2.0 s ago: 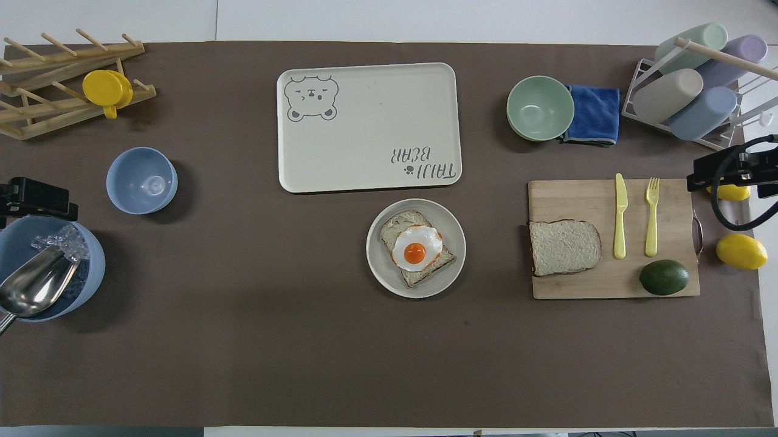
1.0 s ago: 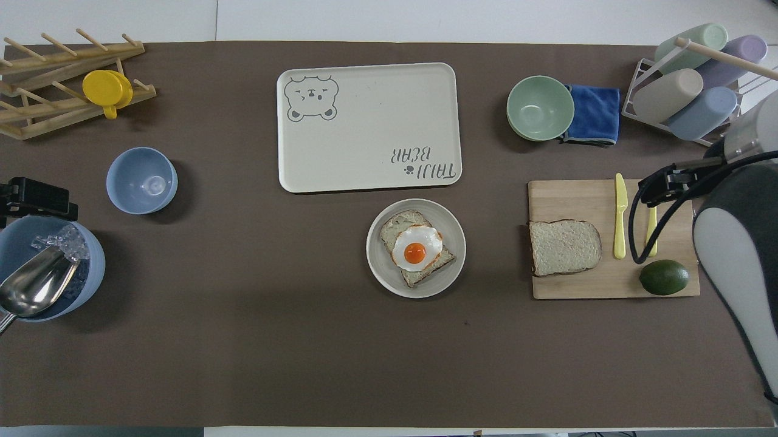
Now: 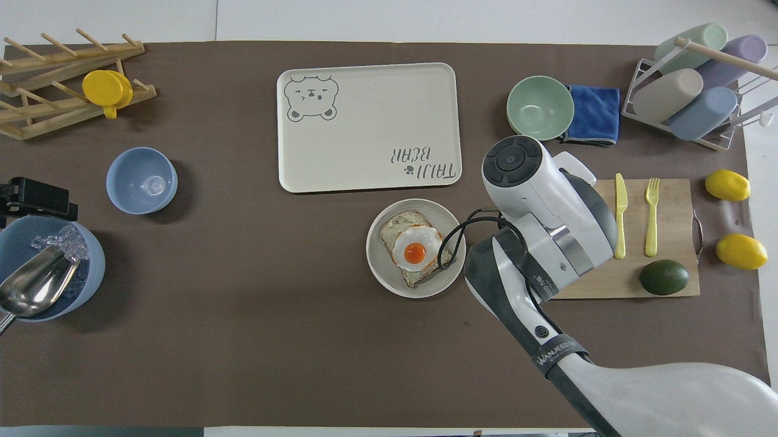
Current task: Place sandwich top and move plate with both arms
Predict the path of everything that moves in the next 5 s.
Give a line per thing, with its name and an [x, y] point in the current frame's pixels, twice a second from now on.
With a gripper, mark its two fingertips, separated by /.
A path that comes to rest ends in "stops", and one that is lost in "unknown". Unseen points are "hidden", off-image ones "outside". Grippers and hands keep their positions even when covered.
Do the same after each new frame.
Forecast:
plain bread slice: hidden hidden [565, 246] [565, 246] [565, 246] [558, 245] [530, 232] [469, 241] hidden hidden hidden
robot's left gripper: [68, 211]/[1, 219] [68, 211]/[1, 219] [68, 211]/[1, 219] [68, 211]/[1, 219] [68, 211]/[1, 219] [68, 211]/[1, 219] [68, 211]/[0, 219] [68, 211]/[0, 219] [65, 211]/outside [49, 211]/outside [47, 211]/outside
robot's right gripper: [573, 236]/[525, 233] [562, 247]/[517, 243] [558, 253]/[515, 249] [554, 252]/[530, 250] [546, 252]/[533, 251] [544, 255]/[538, 255] [528, 243]/[523, 243] [472, 249]/[468, 249] [432, 252]/[428, 252] [413, 249]/[409, 248] [414, 252]/[396, 249]

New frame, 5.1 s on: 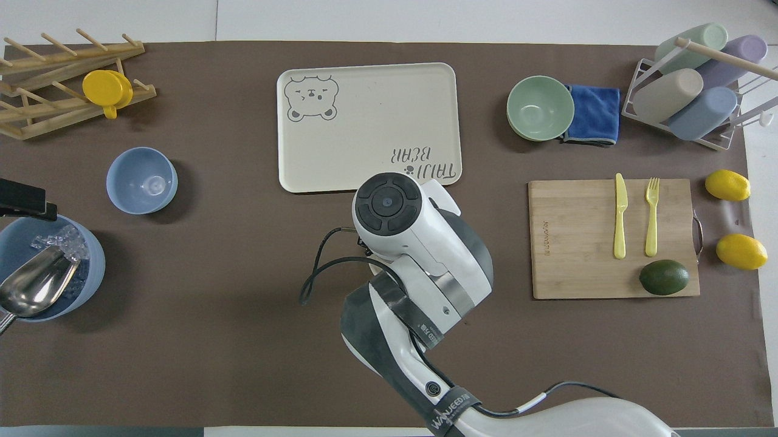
plain bread slice: hidden [418, 239] [418, 239] [418, 239] [418, 239] [418, 239] [418, 239] [419, 239] [419, 239] [405, 211] [374, 150]
round white plate: [416, 248] [416, 248] [416, 248] [416, 248] [416, 248] [416, 248] [416, 248] [416, 248] [416, 248] [402, 223] [373, 166]
bread slice with fried egg: hidden hidden [417, 249] [417, 249] [417, 249] [417, 249] [417, 249] [417, 249] [417, 249] [403, 224] [375, 167]
robot's left gripper: [47, 212]/outside [55, 220]/outside [151, 230]/[91, 240] [264, 232]/[218, 240] [354, 233]/[311, 240] [372, 244]/[332, 248] [375, 247]/[352, 249] [380, 250]/[361, 252] [376, 250]/[373, 250] [365, 238]/[363, 238] [317, 167]/[314, 168]
robot's right gripper: [418, 252]/[391, 248] [429, 230]/[380, 217] [603, 196]/[545, 180] [720, 220]/[657, 203] [770, 226]/[705, 214] [774, 220]/[708, 209] outside/[724, 202] outside/[719, 194] stops

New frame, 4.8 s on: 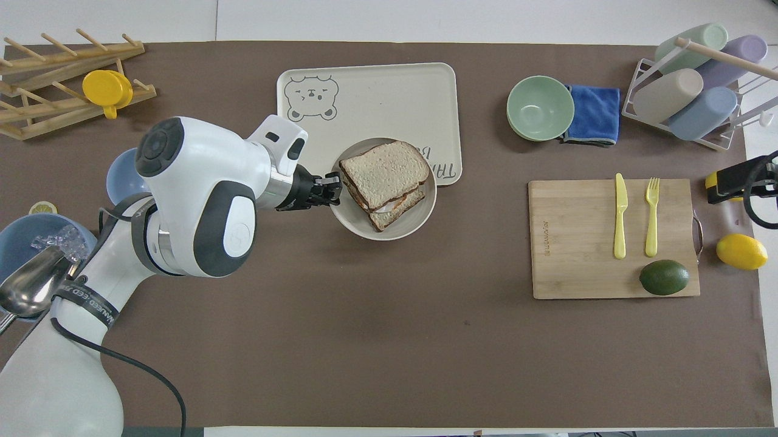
plain bread slice: [385, 174] [360, 121] [362, 116] stops
round white plate: [383, 189] [361, 138] [363, 130] stops
bread slice with fried egg: [385, 191] [363, 139] [365, 132] stops
robot's left gripper: [337, 197]/[334, 198] [313, 147]/[311, 148] [318, 140]/[316, 142] [327, 141]/[325, 142] [333, 140]/[308, 152] [270, 119]/[233, 140] [172, 147]/[121, 164] [88, 215]/[19, 222] [88, 214]/[23, 221] [91, 209]/[25, 214] [89, 208]/[23, 213]

